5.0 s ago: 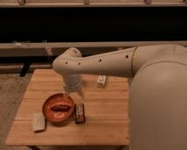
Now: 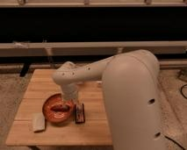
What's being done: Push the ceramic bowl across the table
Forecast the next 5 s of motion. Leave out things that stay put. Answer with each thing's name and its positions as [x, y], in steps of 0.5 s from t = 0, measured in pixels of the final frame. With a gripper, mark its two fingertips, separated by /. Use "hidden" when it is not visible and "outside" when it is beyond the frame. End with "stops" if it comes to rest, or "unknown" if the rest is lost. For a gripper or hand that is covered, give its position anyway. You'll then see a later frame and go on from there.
robot's right gripper: [64, 106]/[80, 104] [64, 106]/[80, 104] [65, 106]/[81, 104] [65, 106]/[81, 104] [65, 106]/[81, 104] [66, 106]/[82, 104] [67, 106]/[83, 104] [67, 106]/[83, 105] [67, 106]/[83, 105] [68, 107]/[83, 106] [69, 108]/[85, 106]

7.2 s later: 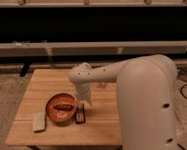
red ceramic bowl: [61, 108] [61, 108] [61, 108] [61, 108] [63, 107] [65, 107] [67, 107] [71, 108] [74, 108] [76, 108] [83, 108]
dark red wrapped candy bar: [63, 107] [63, 107] [63, 107] [63, 107] [65, 107] [67, 107] [69, 108] [72, 110] [75, 110] [77, 110] [84, 110]
black and orange snack packet: [80, 114] [80, 114] [80, 114] [80, 114] [81, 113] [82, 113] [84, 114] [88, 115] [91, 115] [93, 115] [98, 117]
robot's right gripper: [75, 106]/[91, 104] [72, 105]/[87, 103] [70, 105]/[86, 101] [72, 104]/[79, 102] [75, 105]/[76, 105] [75, 107]/[76, 107] [79, 109]/[80, 108] [82, 109]/[83, 109] [83, 109]/[84, 109] [85, 109]/[86, 109] [93, 110]/[94, 110]

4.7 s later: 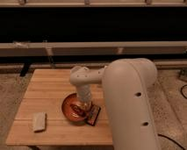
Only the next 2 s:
red ceramic bowl: [77, 107] [87, 108] [96, 108] [101, 108] [106, 107]
dark red wrapped candy bar: [78, 110] [87, 110] [96, 111] [101, 110] [105, 110]
black and orange snack packet: [93, 115] [101, 118] [110, 120] [114, 121] [116, 123]
robot's right gripper: [86, 109]/[87, 109] [100, 111]/[101, 111] [107, 110]/[108, 110] [111, 110]/[112, 110] [115, 111]/[116, 111]

